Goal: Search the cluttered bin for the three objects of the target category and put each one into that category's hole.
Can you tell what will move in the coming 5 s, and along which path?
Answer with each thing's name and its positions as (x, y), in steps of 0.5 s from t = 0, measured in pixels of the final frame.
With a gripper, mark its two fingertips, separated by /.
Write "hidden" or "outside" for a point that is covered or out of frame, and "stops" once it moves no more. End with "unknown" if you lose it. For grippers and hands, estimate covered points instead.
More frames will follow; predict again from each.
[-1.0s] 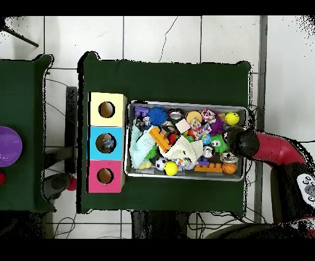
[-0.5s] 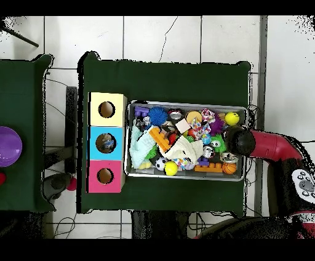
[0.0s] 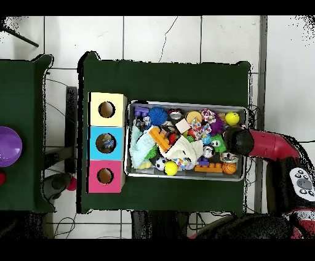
crushed silver can: (229, 135) (228, 134) (225, 134) (215, 134) (196, 133) (163, 132) hidden hidden hidden hidden (113, 146)
gripper: (232, 130)/(236, 129) (233, 130)/(236, 129) (229, 134)/(232, 134) (223, 135)/(225, 135) (203, 131)/(205, 130) (172, 129)/(174, 128) (153, 130)/(155, 129) (140, 135)/(142, 135) (136, 137)/(138, 137) (131, 137)/(133, 137) (127, 146)/(129, 146)

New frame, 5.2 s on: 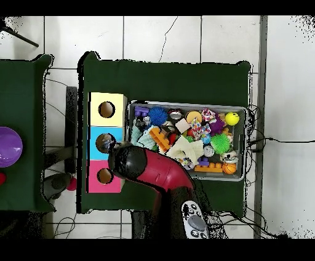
crushed silver can: (113, 146) (110, 145) (105, 146) (103, 144) (100, 144) (100, 145) (101, 147) (103, 147) (105, 143) (109, 142) (110, 142)
gripper: (127, 148)/(128, 148) (121, 153)/(123, 154) (114, 150)/(115, 151) (113, 146)/(115, 147) (105, 144)/(115, 147) (105, 144)/(115, 147) (107, 150)/(117, 152) (111, 153)/(121, 156) (117, 149)/(127, 152) (126, 137)/(136, 140) (130, 136)/(140, 140)

